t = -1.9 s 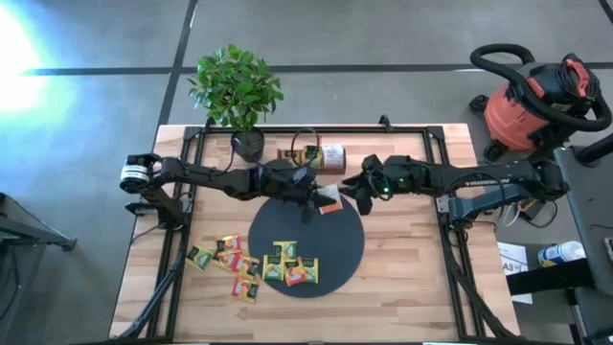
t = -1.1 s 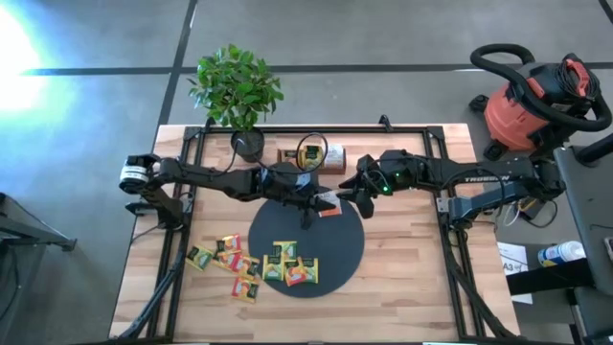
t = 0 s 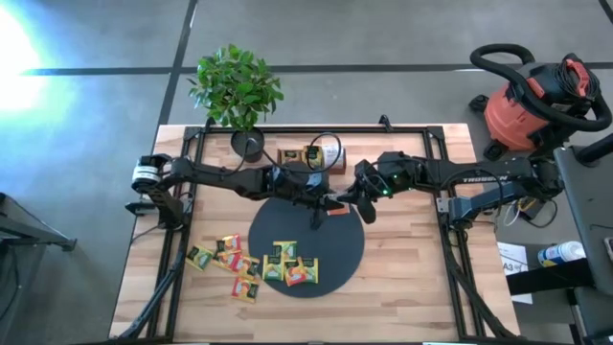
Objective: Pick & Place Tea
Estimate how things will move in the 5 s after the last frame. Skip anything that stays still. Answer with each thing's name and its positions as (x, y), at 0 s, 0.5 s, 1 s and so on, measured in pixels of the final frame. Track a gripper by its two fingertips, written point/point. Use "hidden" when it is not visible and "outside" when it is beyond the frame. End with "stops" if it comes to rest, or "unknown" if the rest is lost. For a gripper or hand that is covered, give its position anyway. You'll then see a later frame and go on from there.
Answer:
white and red tea bag: (336, 203) (336, 199) (331, 166) (331, 161) stops
robot's left gripper: (343, 204)/(343, 204) (339, 195)/(341, 202) (318, 205)/(322, 215) (296, 200)/(300, 208) (280, 193)/(283, 200) stops
robot's right gripper: (338, 200)/(338, 199) (339, 195)/(339, 195) (335, 167)/(335, 167) (332, 154)/(332, 154) (330, 156)/(330, 156) (328, 153)/(328, 153) (333, 157)/(333, 157) (332, 156)/(332, 156) (329, 153)/(329, 153) (329, 158)/(329, 158) (331, 162)/(334, 157)

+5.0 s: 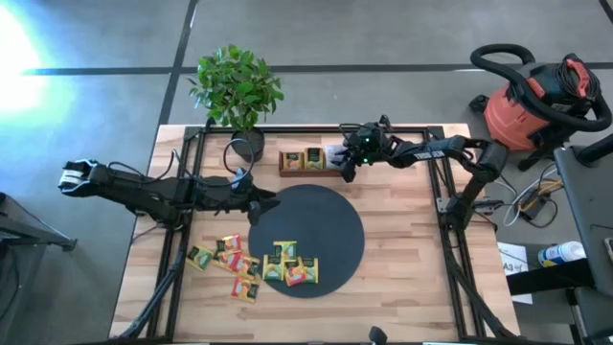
red tea bag: (229, 245) (229, 245) (229, 245) (229, 245) (234, 243) (241, 235) (246, 233) stops
robot's left gripper: (276, 195)/(280, 201) (262, 217)/(267, 222) (218, 238)/(227, 240) (216, 247)/(226, 247) (221, 241)/(230, 241) (230, 230)/(233, 230) (242, 225)/(242, 225) (249, 220)/(249, 220) (239, 224)/(241, 225) (242, 232)/(247, 232) (246, 234)/(250, 234)
robot's right gripper: (331, 162)/(334, 157) (340, 161)/(343, 153) (331, 201)/(332, 194) (312, 211)/(312, 203) (291, 219)/(292, 211) (271, 235)/(271, 228) (258, 235)/(259, 229) (261, 234)/(262, 228) (260, 240)/(260, 233) (254, 240)/(255, 231) (258, 241)/(260, 232)

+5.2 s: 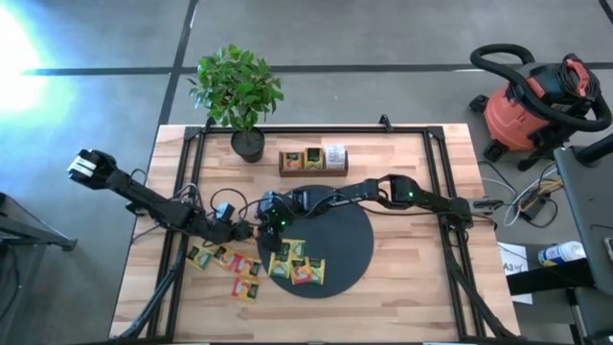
red tea bag: (248, 233) (248, 233) (243, 229) (238, 219) (233, 207) (233, 208) (234, 209) (234, 209) (234, 209) (234, 209) hidden
robot's left gripper: (247, 235)/(252, 235) (247, 237)/(248, 237) (246, 235)/(246, 235) (236, 206)/(236, 206) (226, 205)/(226, 205) (242, 200)/(246, 201) (242, 207)/(246, 208) (223, 212)/(227, 212) (239, 213)/(243, 213) (240, 210)/(244, 210) (275, 222)/(278, 224)
robot's right gripper: (258, 241)/(260, 233) (257, 240)/(258, 232) (254, 237)/(255, 229) (260, 201)/(262, 192) (269, 201)/(271, 191) (276, 204)/(277, 194) (309, 202)/(312, 193) (276, 216)/(278, 208) (292, 221)/(293, 213) (310, 218)/(313, 210) (326, 247)/(325, 239)

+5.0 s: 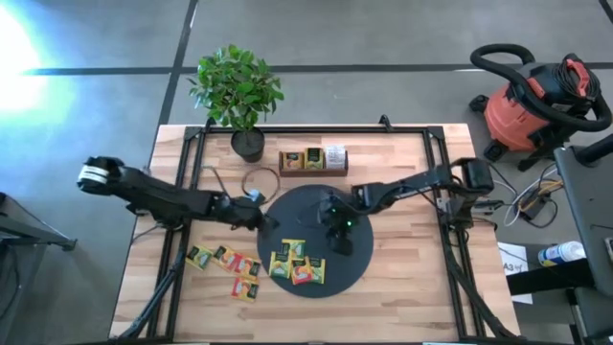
round black mat: (315, 241) (315, 241) (314, 241) (310, 241) (308, 238) (307, 235) (305, 231) stops
green tea bag: (314, 271) (314, 271) (313, 270) (310, 270) hidden hidden hidden (321, 161) (316, 158) stops
red tea bag: (301, 271) (301, 271) (301, 271) (304, 270) (304, 268) (304, 265) (305, 262) stops
green tea bag: (293, 248) (293, 248) (292, 248) (289, 247) (288, 244) hidden hidden hidden hidden (287, 237) (287, 237)
green tea bag: (280, 265) (280, 265) (279, 265) hidden hidden hidden hidden hidden hidden (273, 252) (273, 252)
robot's left gripper: (275, 222)/(278, 224) (292, 261)/(295, 264) (307, 282)/(309, 286) (311, 283)/(313, 288) (310, 283)/(312, 287) (310, 282)/(312, 286) (303, 275)/(306, 279) (308, 231)/(312, 234) (291, 204)/(295, 207) (276, 189)/(279, 192) (276, 196)/(279, 199)
robot's right gripper: (326, 247)/(325, 239) (333, 269)/(333, 262) (326, 268)/(327, 261) (315, 271)/(318, 264) (307, 266)/(310, 260) (313, 264)/(313, 263) (325, 213)/(325, 213) (321, 154)/(321, 154) (310, 154)/(310, 154) (314, 156)/(314, 155) (315, 163)/(318, 156)

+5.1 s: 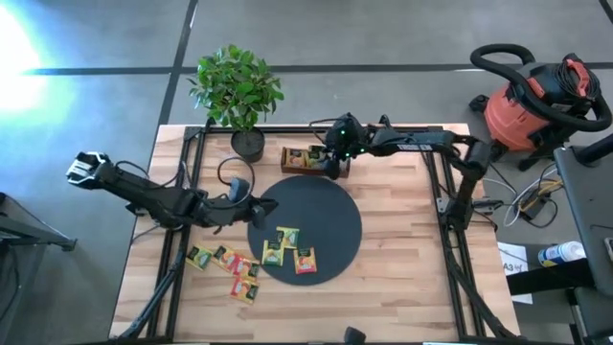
round black mat: (305, 229) (305, 229) (305, 229) (306, 224) (306, 219) (306, 220) (304, 219) stops
red tea bag: (305, 260) (305, 260) (306, 260) (308, 254) (311, 249) (312, 250) (312, 248) (311, 242) (309, 238) (304, 203) (298, 168)
robot's left gripper: (275, 200)/(278, 202) (289, 245)/(291, 248) (302, 273)/(303, 278) (303, 270)/(305, 274) (308, 259)/(309, 263) (307, 261)/(309, 265) (311, 262)/(313, 266) (311, 256)/(313, 260) (310, 261)/(312, 265) (294, 229)/(297, 233) (287, 214)/(291, 218)
robot's right gripper: (317, 162)/(320, 154) (325, 215)/(324, 206) (322, 249)/(321, 239) (317, 246)/(317, 236) (313, 245)/(313, 235) (316, 241)/(317, 231) (310, 254)/(311, 245) (316, 252)/(316, 249) (311, 242)/(311, 242) (314, 172)/(314, 172) (294, 146)/(294, 146)

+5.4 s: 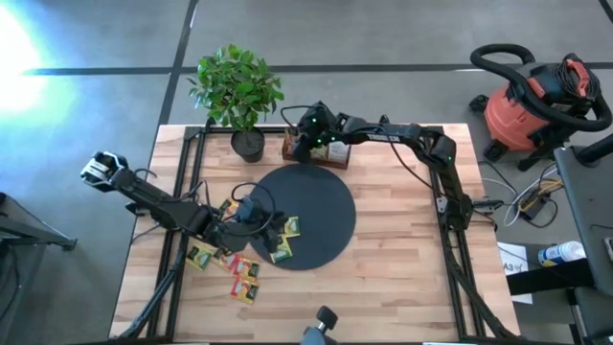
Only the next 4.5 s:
round black mat: (300, 217) (300, 217) (300, 217) (300, 217) (300, 217) (300, 217) (301, 217) (308, 217) (313, 217) (316, 216)
green tea bag: (287, 227) (287, 227) (287, 227) (287, 227) (287, 227) (287, 227) (289, 227) (297, 227) (302, 227) (305, 227)
green tea bag: (280, 249) (280, 249) (280, 249) (280, 249) (279, 249) (279, 249) (280, 249) (289, 250) (296, 250) (299, 250)
robot's left gripper: (284, 214)/(288, 217) (281, 210)/(284, 213) (280, 207)/(284, 211) (280, 207)/(284, 210) (252, 206)/(257, 208) (267, 212)/(271, 213) (277, 227)/(281, 228) (284, 230)/(288, 231) (290, 230)/(293, 231) (292, 228)/(296, 229)
robot's right gripper: (296, 142)/(296, 142) (299, 143)/(299, 143) (297, 142)/(298, 141) (302, 144)/(304, 141) (310, 166)/(311, 162) (324, 197)/(325, 194) (312, 227)/(314, 223) stops

